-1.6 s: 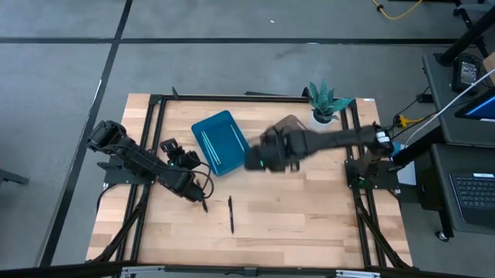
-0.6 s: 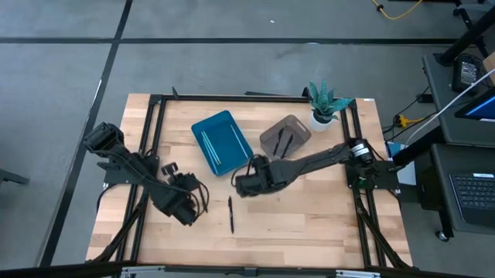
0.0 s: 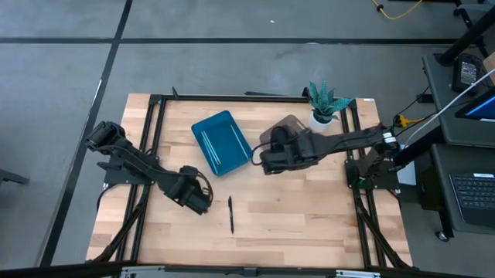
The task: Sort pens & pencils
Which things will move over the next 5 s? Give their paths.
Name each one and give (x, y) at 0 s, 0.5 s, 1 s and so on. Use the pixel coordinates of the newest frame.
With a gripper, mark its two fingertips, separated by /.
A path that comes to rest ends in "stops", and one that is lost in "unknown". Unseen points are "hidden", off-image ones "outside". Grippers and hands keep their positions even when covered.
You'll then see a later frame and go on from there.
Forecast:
black pen: (200, 195) (204, 197) (207, 198) (207, 198) (211, 198) (218, 199) (226, 198) (234, 195) (241, 186) (233, 177) (227, 164)
robot's left gripper: (189, 189)/(193, 190) (200, 200)/(203, 200) (205, 200)/(209, 200) (207, 200)/(209, 200) (208, 200)/(209, 200) (215, 203)/(216, 203) (225, 204)/(226, 204) (234, 197)/(235, 197) (243, 186)/(244, 187) (233, 176)/(233, 176) (227, 163)/(227, 164)
robot's right gripper: (277, 144)/(285, 140) (290, 128)/(297, 123) (294, 125)/(300, 118) (294, 122)/(301, 115) (294, 122)/(301, 115) (294, 122)/(301, 115) (293, 128)/(300, 122) (293, 139)/(299, 135) (276, 143)/(282, 139) (265, 150)/(269, 144) (251, 156)/(253, 150)

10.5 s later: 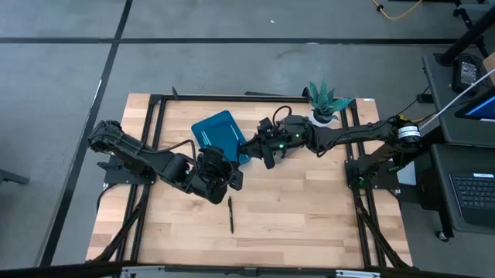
black pen: (237, 161) (237, 162) (237, 162) (238, 162) (238, 162) (238, 162) (238, 162) (238, 161) (238, 160) (253, 146) (269, 132)
robot's left gripper: (238, 163)/(239, 164) (238, 163)/(239, 164) (238, 163)/(239, 164) (238, 164)/(239, 164) (239, 164)/(240, 164) (239, 164)/(240, 165) (239, 164)/(240, 165) (239, 164)/(240, 165) (237, 163)/(239, 164) (238, 162)/(240, 163) (223, 157)/(225, 159)
robot's right gripper: (237, 151)/(237, 148) (237, 150)/(237, 150) (237, 150)/(237, 148) (237, 149)/(237, 145) (237, 148)/(237, 144) (236, 148)/(236, 145) (236, 148)/(236, 145) (236, 148)/(236, 147) (237, 144)/(237, 144) (237, 140)/(237, 139) (252, 128)/(253, 127)

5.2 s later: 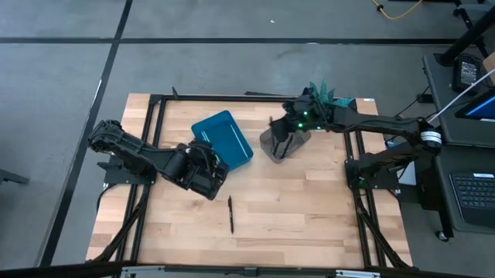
black pen: (275, 126) (289, 110) (294, 117) (290, 128) (285, 137) (283, 139) (282, 144) stops
robot's left gripper: (213, 152)/(215, 153) (210, 145)/(212, 146) (210, 145)/(212, 146) (207, 142)/(209, 144) (202, 141)/(203, 142) (200, 142)/(202, 143) (200, 142)/(202, 144) (200, 143)/(202, 144) (194, 148)/(196, 149) (191, 157)/(193, 158) (187, 143)/(189, 145)
robot's right gripper: (268, 125)/(269, 124) (282, 128)/(283, 127) (287, 123)/(288, 123) (288, 124)/(290, 125) (287, 130)/(288, 130) (286, 132)/(288, 133) (284, 130)/(287, 131) (279, 134)/(283, 135) (261, 178)/(265, 175) (239, 215)/(243, 212) (226, 214)/(229, 213)

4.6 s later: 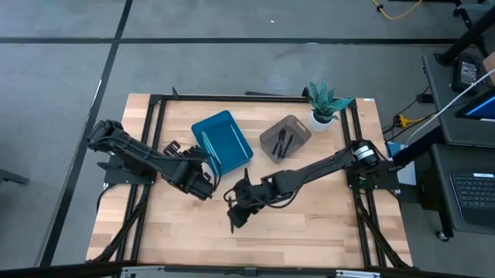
robot's left gripper: (192, 156)/(193, 158) (184, 139)/(185, 141) (179, 141)/(180, 143) (186, 148)/(187, 151) (180, 171)/(180, 173) (196, 204)/(196, 206) (220, 213)/(221, 214) (232, 210)/(233, 210) (230, 207)/(233, 207) (228, 211)/(231, 211) (230, 212)/(234, 212)
robot's right gripper: (235, 216)/(238, 213) (224, 214)/(227, 213) (227, 209)/(231, 208) (228, 208)/(230, 208) (220, 172)/(223, 172) (224, 131)/(226, 129) (223, 142)/(224, 140) (228, 144)/(228, 142) (253, 137)/(254, 134) stops

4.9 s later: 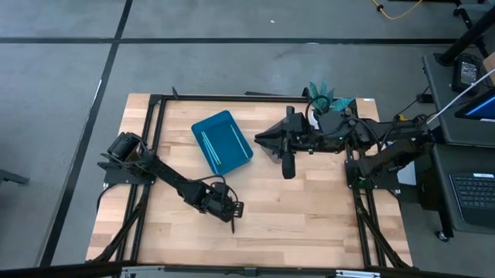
black pen: (232, 215) (234, 215) (235, 215) (235, 214) (235, 210) (235, 206) (236, 200) (237, 195) (237, 184) (230, 181) (233, 175)
robot's left gripper: (231, 212)/(234, 213) (231, 216)/(235, 217) (230, 218)/(232, 218) (229, 217)/(230, 217) (230, 212)/(231, 212) (233, 208)/(233, 208) (234, 205)/(235, 205) (238, 194)/(238, 195) (238, 182)/(239, 183) (233, 177)/(234, 177) (236, 173)/(236, 174)
robot's right gripper: (255, 141)/(255, 137) (255, 140)/(255, 137) (254, 140)/(255, 137) (255, 139)/(255, 136) (259, 137)/(260, 134) (274, 132)/(276, 130) (277, 131)/(279, 129) (284, 133)/(286, 131) (267, 158)/(269, 156) (253, 161)/(254, 160) (253, 161)/(254, 159)

